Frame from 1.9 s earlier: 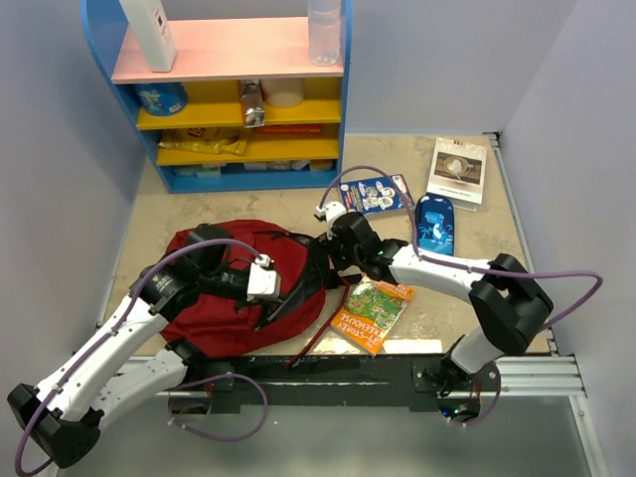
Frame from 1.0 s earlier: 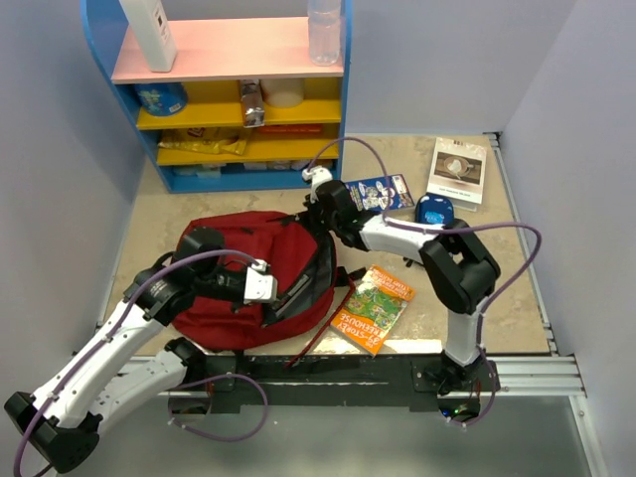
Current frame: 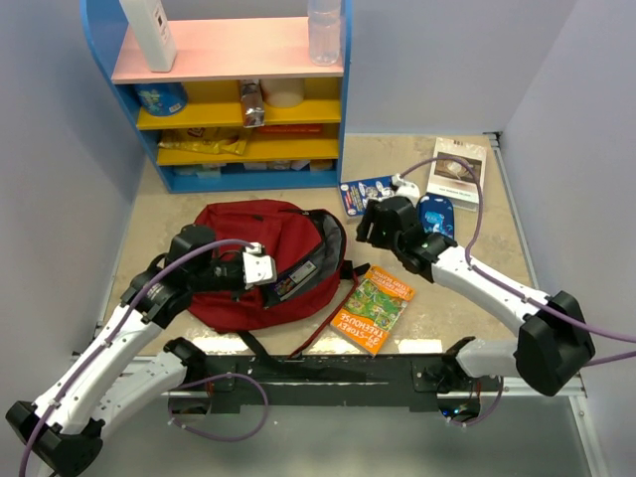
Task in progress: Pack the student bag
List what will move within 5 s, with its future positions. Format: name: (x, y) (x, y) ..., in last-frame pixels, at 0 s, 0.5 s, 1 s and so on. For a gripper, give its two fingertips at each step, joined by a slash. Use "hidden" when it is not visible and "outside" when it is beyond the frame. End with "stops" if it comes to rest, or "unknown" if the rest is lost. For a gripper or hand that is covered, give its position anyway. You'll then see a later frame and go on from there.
red backpack: (265, 265) (265, 265) (260, 267) (251, 270) (244, 271) stops
orange and green book: (372, 310) (372, 310) (367, 310) (357, 311) (351, 311) stops
robot's right gripper: (360, 227)/(381, 232) (390, 276)/(419, 296) (376, 281)/(400, 301) (351, 267)/(372, 285) (358, 262)/(384, 276) (333, 249)/(361, 245) (338, 278)/(359, 264) (343, 273)/(343, 273) (371, 261)/(371, 261) (344, 297)/(349, 296) (344, 355)/(348, 353)

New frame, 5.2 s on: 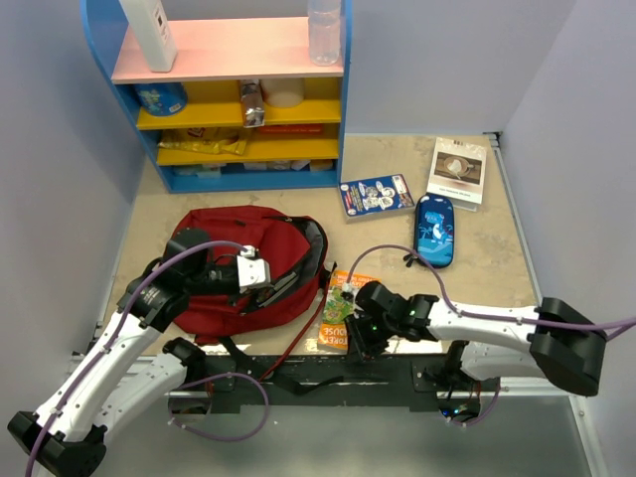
red backpack: (244, 271) (244, 271) (244, 271) (244, 272) (244, 273) (243, 275) (233, 280) (223, 284) stops
orange and green book: (350, 313) (359, 288) (368, 274) (372, 268) (372, 270) (369, 290) (355, 295) (339, 298) (334, 297) (329, 299) (343, 268)
robot's right gripper: (347, 363)/(352, 361) (333, 315)/(336, 315) (336, 252)/(353, 252) (364, 223)/(395, 227) (364, 234)/(394, 237) (371, 257)/(400, 266) (358, 267)/(385, 275) (359, 293)/(375, 299) (356, 294)/(366, 297) (351, 299)/(357, 301) (356, 257)/(356, 257)

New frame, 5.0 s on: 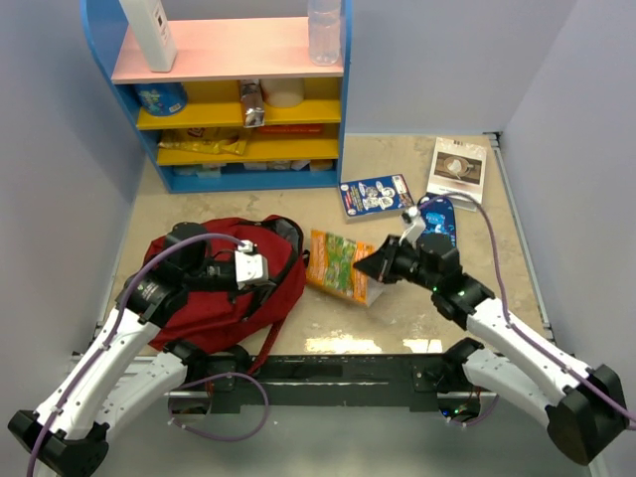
red backpack: (224, 284) (232, 286) stops
orange and green book: (344, 268) (337, 261) (328, 261) (320, 272) (315, 287) (329, 288) (334, 290) (325, 288) (311, 283) (308, 283) (303, 276)
robot's right gripper: (355, 264)/(355, 264) (350, 255)/(350, 255) (345, 244)/(345, 244) (331, 276)/(331, 276) (324, 285)/(342, 290) (336, 289)/(363, 292) (355, 301)/(386, 306) (338, 288)/(367, 293) (324, 272)/(351, 277) (326, 290)/(350, 295) (327, 285)/(330, 287)

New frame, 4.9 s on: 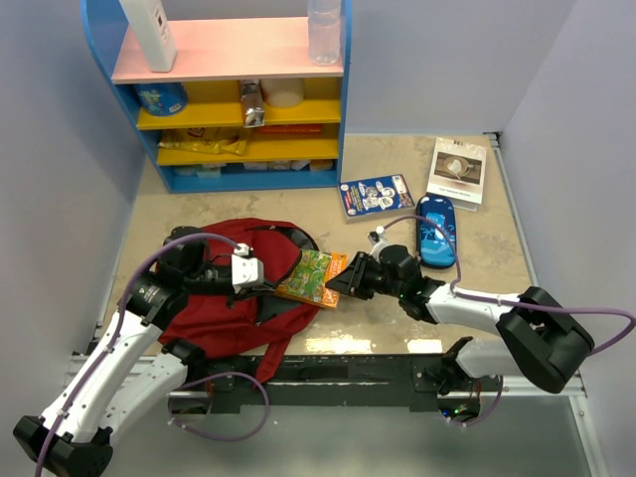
red backpack: (237, 286) (237, 286) (234, 287) (233, 287) (235, 287) (236, 286) (254, 275) (274, 262) stops
orange and green book: (304, 277) (297, 266) (262, 279) (247, 287) (246, 288) (246, 288) (256, 282) (267, 274) (267, 275) (266, 278) (264, 279)
robot's left gripper: (275, 287)/(275, 287) (275, 287)/(275, 287) (275, 287)/(275, 287) (275, 287)/(275, 287) (275, 289)/(275, 289) (274, 289)/(274, 289) (274, 288)/(274, 288) (267, 277)/(268, 277) (261, 281)/(261, 281) (258, 283)/(258, 283) (259, 286)/(259, 286)
robot's right gripper: (327, 285)/(330, 287) (320, 277)/(323, 279) (268, 284)/(271, 285) (251, 298)/(266, 296) (293, 257)/(319, 245) (295, 246)/(317, 226) (287, 218)/(287, 218) (326, 205)/(337, 204) (343, 197)/(365, 210) (365, 195)/(386, 215) (372, 189)/(391, 210)

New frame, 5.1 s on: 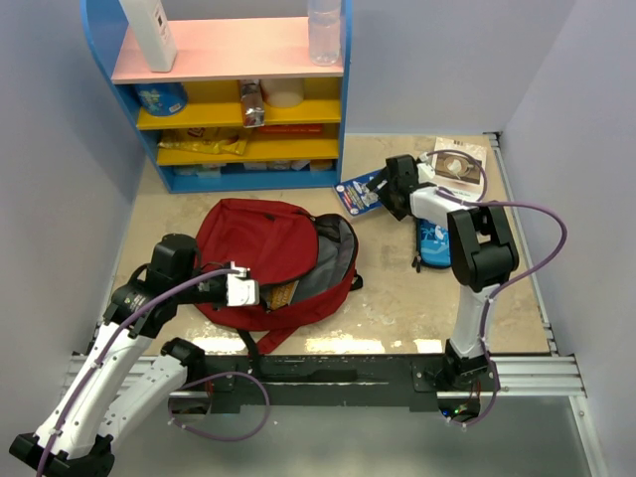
blue paperback book: (372, 190) (358, 194) (356, 195) (354, 195) (351, 195) (349, 194) (366, 171) (390, 183) (379, 256) (358, 271) (336, 264)
robot's left gripper: (259, 286)/(259, 286) (259, 287)/(259, 287) (259, 290)/(259, 290) (260, 291)/(260, 291) (260, 291)/(260, 291) (260, 293)/(260, 293) (262, 289)/(262, 289) (264, 273)/(264, 273) (266, 273)/(266, 273) (269, 277)/(269, 277) (273, 286)/(273, 286)
robot's right gripper: (372, 188)/(391, 208) (363, 185)/(380, 203) (362, 184)/(379, 202) (356, 169)/(372, 186) (351, 179)/(365, 194) (357, 193)/(359, 196) (369, 169)/(372, 171) (397, 176)/(400, 178) (387, 246)/(389, 248) (365, 274)/(368, 276) (339, 267)/(341, 270)

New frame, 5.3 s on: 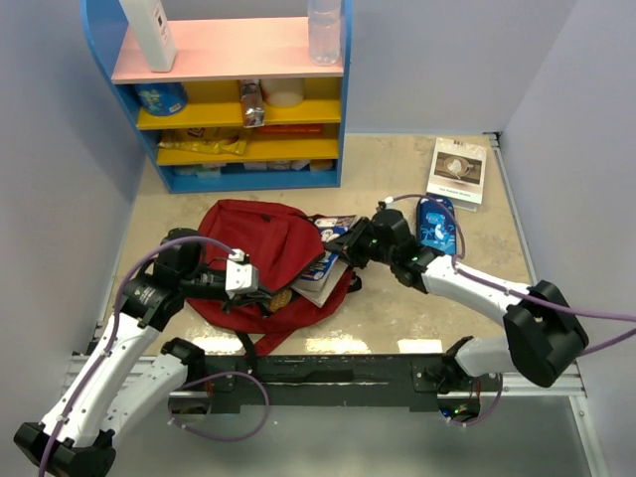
red backpack: (269, 266) (263, 270) (260, 271) (260, 271) (259, 270) (258, 270) (258, 270) (256, 271) stops
orange and green book: (262, 282) (254, 287) (250, 289) (250, 289) hidden hidden (254, 283) (253, 284) stops
blue paperback book: (322, 259) (296, 271) (285, 277) (284, 275) (272, 275) (261, 278) (260, 278) hidden hidden hidden hidden
robot's right gripper: (324, 247)/(326, 250) (278, 255)/(289, 261) (286, 252)/(313, 258) (314, 251)/(329, 254) (307, 263)/(314, 264) (265, 255)/(271, 256) (293, 258)/(306, 260) (283, 260)/(285, 260) (265, 261)/(285, 263) (400, 179)/(426, 198) (445, 211)/(469, 233)

